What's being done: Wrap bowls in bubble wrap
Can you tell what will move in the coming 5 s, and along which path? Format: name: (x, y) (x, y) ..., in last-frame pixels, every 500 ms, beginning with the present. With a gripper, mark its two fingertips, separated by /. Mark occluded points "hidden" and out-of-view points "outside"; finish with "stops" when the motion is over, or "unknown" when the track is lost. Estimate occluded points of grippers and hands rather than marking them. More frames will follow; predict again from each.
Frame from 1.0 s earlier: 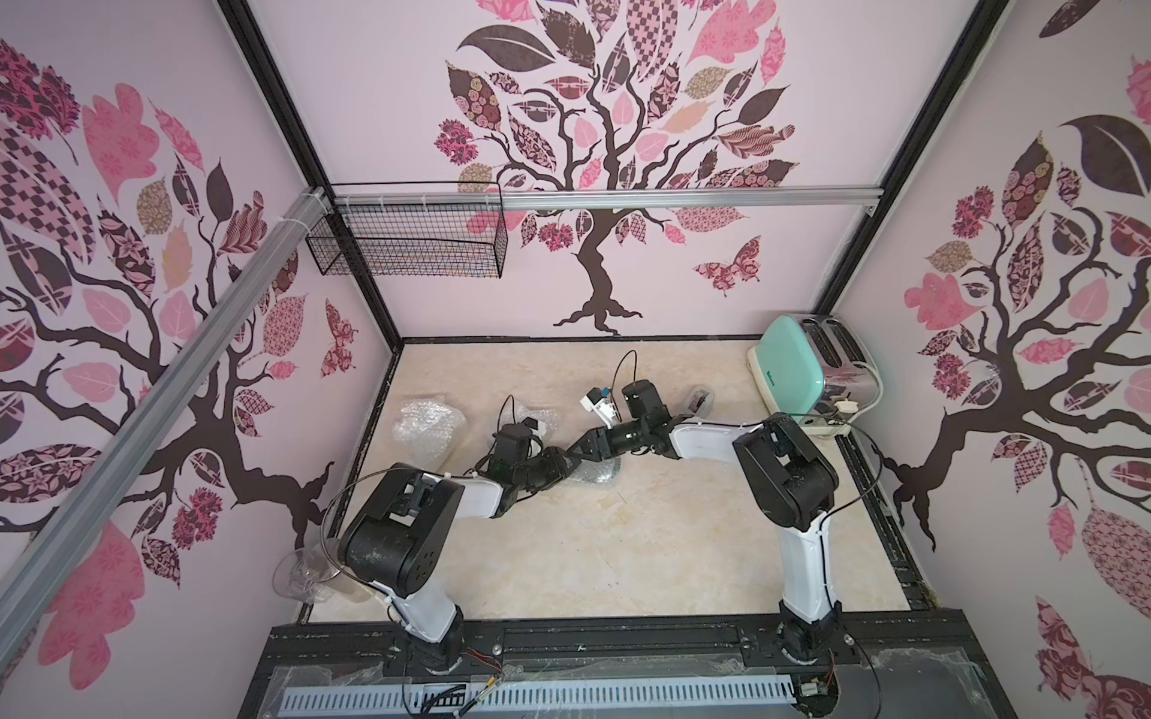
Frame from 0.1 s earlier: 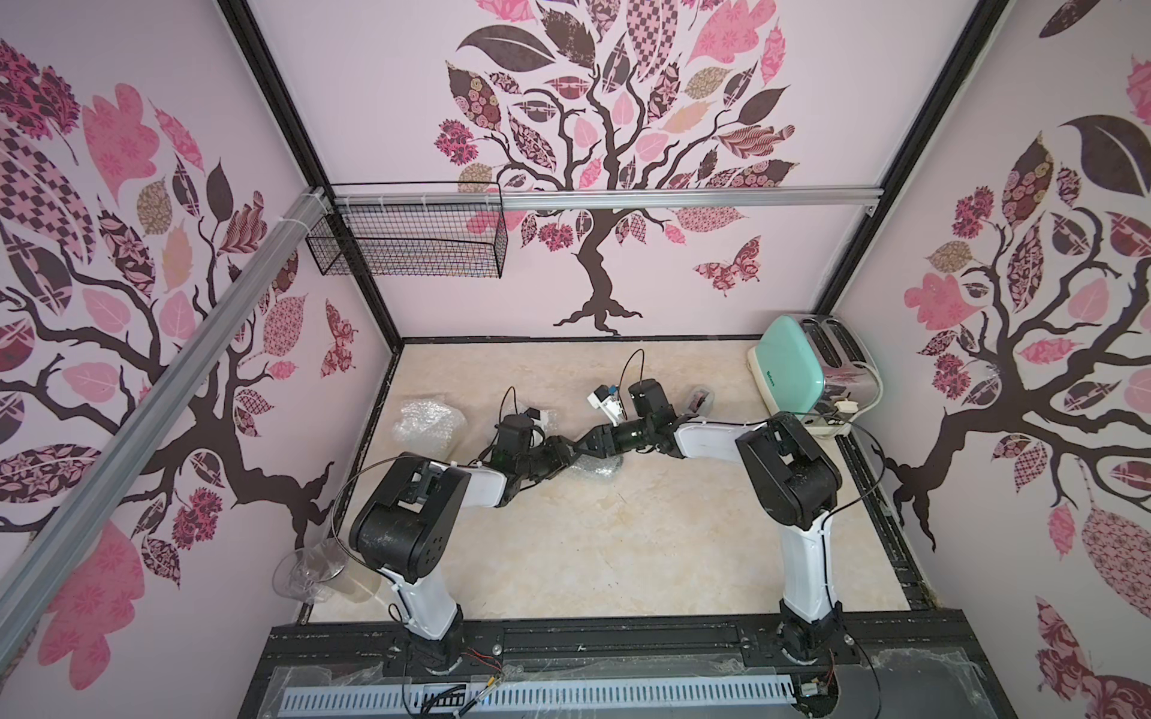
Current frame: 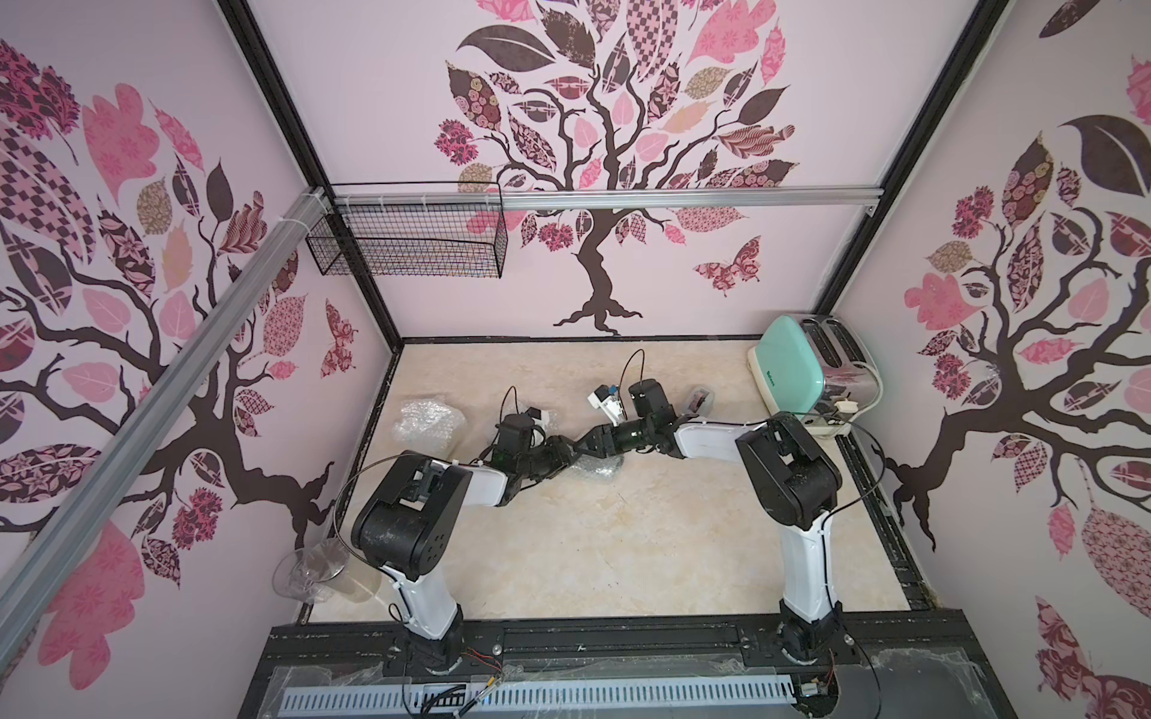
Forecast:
robot's right gripper: (573, 449)/(581, 445) (574, 446)/(583, 443) (577, 444)/(588, 440) (578, 450)/(587, 444) (581, 459)/(589, 454) (581, 460)/(588, 455) (583, 458)/(590, 454) (582, 456)/(590, 451) (586, 454)/(597, 451) (588, 453)/(603, 453) (595, 447)/(612, 449)

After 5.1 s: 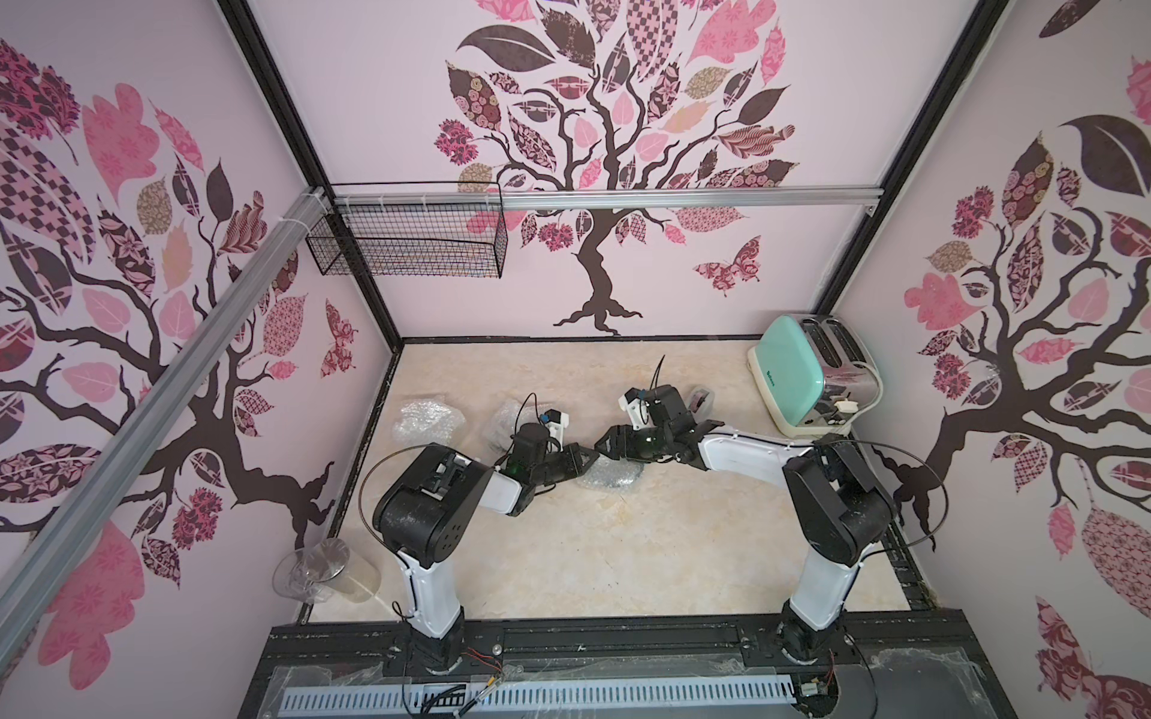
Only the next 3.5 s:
robot's left gripper: (594, 455)/(596, 454) (591, 457)/(593, 456) (588, 456)/(590, 455) (580, 450)/(590, 447) (539, 437)/(555, 433) (419, 473)/(469, 454) (412, 473)/(460, 460) (429, 425)/(473, 419)
robot's right gripper: (596, 445)/(614, 446) (590, 449)/(602, 447) (585, 458)/(596, 457) (595, 442)/(611, 438) (619, 443)/(639, 436) (713, 455)/(755, 456) (749, 446)/(794, 458) (748, 423)/(791, 432)

